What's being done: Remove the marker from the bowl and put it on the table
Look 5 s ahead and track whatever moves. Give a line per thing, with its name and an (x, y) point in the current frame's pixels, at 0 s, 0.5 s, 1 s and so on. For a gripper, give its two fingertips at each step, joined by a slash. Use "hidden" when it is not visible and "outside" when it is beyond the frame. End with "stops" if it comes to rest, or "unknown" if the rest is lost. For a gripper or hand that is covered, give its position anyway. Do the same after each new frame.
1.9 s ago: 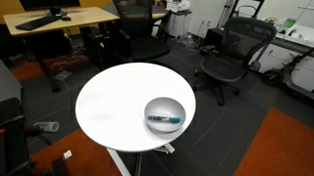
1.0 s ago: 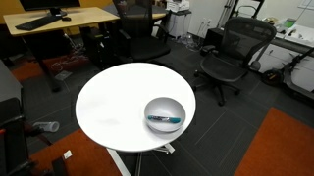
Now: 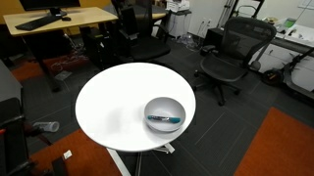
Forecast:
gripper: (136, 44)/(127, 30) (150, 72)/(143, 54) (154, 91)/(150, 73) (161, 108)/(159, 89) (172, 116)/(169, 97) (174, 119)/(171, 101) (172, 122)/(169, 105) (170, 126)/(168, 109) (172, 129)/(170, 112) (171, 125)/(170, 117) (170, 122)/(170, 118)

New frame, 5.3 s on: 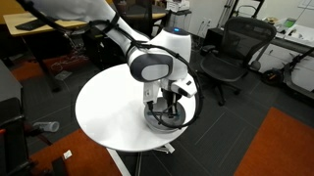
teal marker: (163, 114) (163, 102) (150, 91) (130, 86) (117, 87) (108, 90) (103, 95) (101, 100) (100, 100) (99, 98) (99, 97)
gripper: (171, 117)/(170, 114) (174, 106)/(173, 103) (160, 93)/(159, 90) (139, 88)/(138, 85) (121, 88)/(121, 85) (112, 90)/(111, 88) (111, 96)/(111, 94) (109, 99)/(108, 96) (108, 102)/(106, 93) (112, 99)/(109, 88) (112, 88)/(109, 77)

